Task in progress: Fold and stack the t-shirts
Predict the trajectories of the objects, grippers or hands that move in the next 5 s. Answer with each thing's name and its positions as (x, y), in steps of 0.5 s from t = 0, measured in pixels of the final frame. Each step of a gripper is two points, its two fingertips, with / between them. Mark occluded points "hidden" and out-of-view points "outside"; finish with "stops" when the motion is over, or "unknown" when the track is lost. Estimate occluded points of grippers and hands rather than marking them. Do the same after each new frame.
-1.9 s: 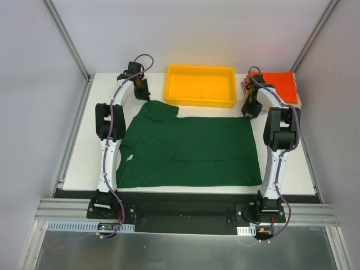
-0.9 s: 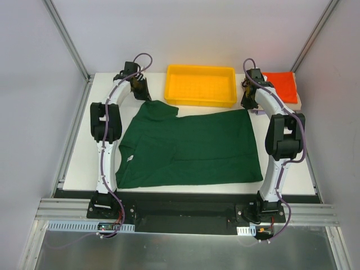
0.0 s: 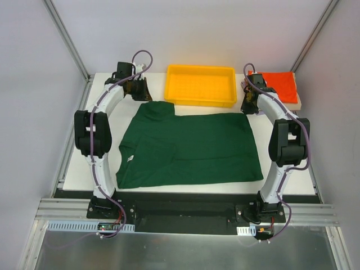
dark green t-shirt: (188, 147) (190, 152) (190, 158) (190, 159) (189, 160) (189, 160) (189, 160) (187, 154) (167, 140) (161, 137) (158, 135)
robot's left gripper: (152, 99)/(153, 99) (149, 125)/(150, 125) (137, 136)/(137, 136) (134, 145)/(135, 144) (134, 158)/(134, 158) (131, 170)/(137, 166) (135, 163)/(150, 153) (143, 155)/(156, 142) (136, 108)/(145, 94) (132, 92)/(145, 81) (171, 144)/(189, 150)
robot's right gripper: (247, 113)/(247, 113) (247, 123)/(247, 123) (250, 124)/(250, 124) (253, 125)/(253, 125) (255, 135)/(256, 135) (251, 138)/(269, 141) (231, 133)/(248, 136) (216, 146)/(231, 148) (189, 161)/(203, 159) (184, 149)/(199, 146) (210, 156)/(226, 159)

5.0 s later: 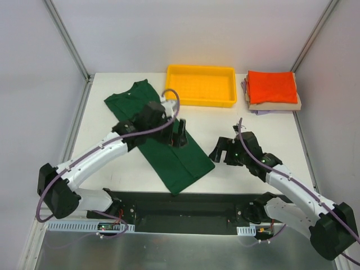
dark green t-shirt: (158, 135) (158, 135) (158, 135) (158, 135) (158, 135) (163, 140) (168, 144) (165, 142) (162, 139) stops
robot's left gripper: (170, 137)/(188, 142) (177, 185)/(188, 193) (174, 192)/(180, 196) (173, 186)/(179, 190) (174, 186)/(175, 186) (191, 193)/(192, 194) (207, 192)/(207, 192) (178, 170)/(179, 170) (166, 158)/(166, 158) (161, 157)/(161, 157) (148, 151)/(167, 151)
robot's right gripper: (210, 156)/(226, 158) (208, 161)/(223, 165) (204, 164)/(218, 168) (203, 164)/(214, 168) (208, 166)/(210, 166) (220, 160)/(220, 160) (233, 160)/(233, 160) (208, 140)/(208, 140) (192, 127)/(192, 127) (187, 127)/(187, 127) (179, 124)/(196, 124)

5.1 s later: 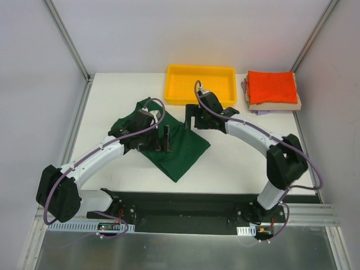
dark green t-shirt: (162, 139) (162, 139) (162, 139) (162, 139) (162, 139) (162, 139) (161, 139) (181, 150) (193, 154) (189, 149) (185, 149)
robot's left gripper: (154, 149)/(172, 149) (176, 147)/(192, 148) (153, 131)/(171, 129) (165, 140)/(183, 146) (176, 176)/(185, 183) (177, 179)/(179, 181) (179, 180)/(180, 180) (211, 183)/(211, 184) (206, 171)/(207, 172) (173, 155)/(173, 155) (157, 156)/(158, 156)
robot's right gripper: (186, 125)/(203, 125) (202, 139)/(219, 142) (208, 139)/(225, 143) (208, 140)/(224, 145) (201, 145)/(216, 152) (201, 145)/(210, 150) (205, 146)/(205, 146) (231, 142)/(231, 142) (236, 131)/(236, 131) (202, 114)/(202, 114) (185, 120)/(185, 120)

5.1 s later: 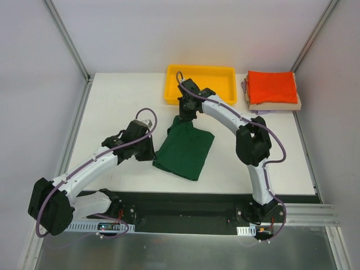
dark green t-shirt: (184, 150) (184, 149) (185, 151) (190, 158) stops
robot's left gripper: (155, 158)/(157, 158) (144, 157)/(163, 154) (161, 161)/(178, 158) (164, 135)/(181, 133) (159, 137)/(175, 136) (162, 141)/(174, 141) (165, 139)/(173, 139) (169, 137)/(170, 137) (165, 136)/(165, 136) (158, 144)/(159, 144) (170, 131)/(171, 131)
robot's right gripper: (181, 121)/(182, 121) (177, 122)/(194, 121) (187, 137)/(201, 138) (194, 174)/(211, 172) (212, 149)/(231, 148) (207, 154)/(223, 153) (204, 154)/(218, 153) (208, 144)/(215, 144) (211, 143)/(211, 143) (209, 156)/(209, 156) (224, 148)/(226, 150)

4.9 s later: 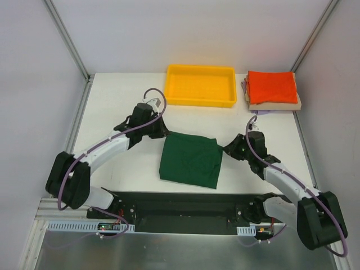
dark green t-shirt: (191, 160) (191, 159) (191, 159) (191, 159) (189, 160) (186, 161) (188, 160) (192, 159) (197, 159) stops
robot's left gripper: (169, 133)/(170, 133) (169, 131)/(169, 131) (168, 131)/(169, 131) (168, 131)/(169, 131) (162, 133)/(163, 133) (152, 140)/(153, 140) (152, 140)/(153, 140) (169, 128)/(170, 128) (178, 127)/(180, 127) (167, 123)/(184, 123) (190, 133)/(204, 134)
robot's right gripper: (223, 148)/(225, 149) (214, 143)/(221, 144) (212, 144)/(218, 146) (213, 142)/(216, 142) (213, 141)/(213, 141) (210, 161)/(210, 161) (208, 162)/(208, 162) (226, 152)/(226, 152) (232, 151)/(232, 151) (228, 146)/(244, 152) (207, 152)/(219, 157)

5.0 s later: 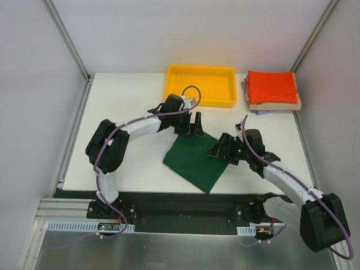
dark green t-shirt: (199, 159) (199, 157) (197, 156) (197, 156) (195, 156) (192, 155) (205, 145) (232, 115) (254, 88) (259, 76) (267, 79)
robot's left gripper: (190, 134)/(204, 135) (183, 138)/(198, 136) (173, 133)/(190, 131) (170, 135)/(188, 134) (149, 135)/(168, 133) (138, 142)/(158, 139) (123, 139)/(144, 133) (112, 137)/(133, 129) (102, 133)/(123, 122) (99, 130)/(120, 119) (100, 128)/(121, 117)
robot's right gripper: (207, 152)/(219, 158) (214, 146)/(227, 152) (223, 134)/(239, 138) (218, 151)/(234, 155) (207, 152)/(222, 152) (205, 151)/(205, 151) (218, 135)/(219, 135) (245, 105)/(246, 104) (263, 75)/(264, 75) (266, 60)/(267, 60) (280, 66)/(281, 66)

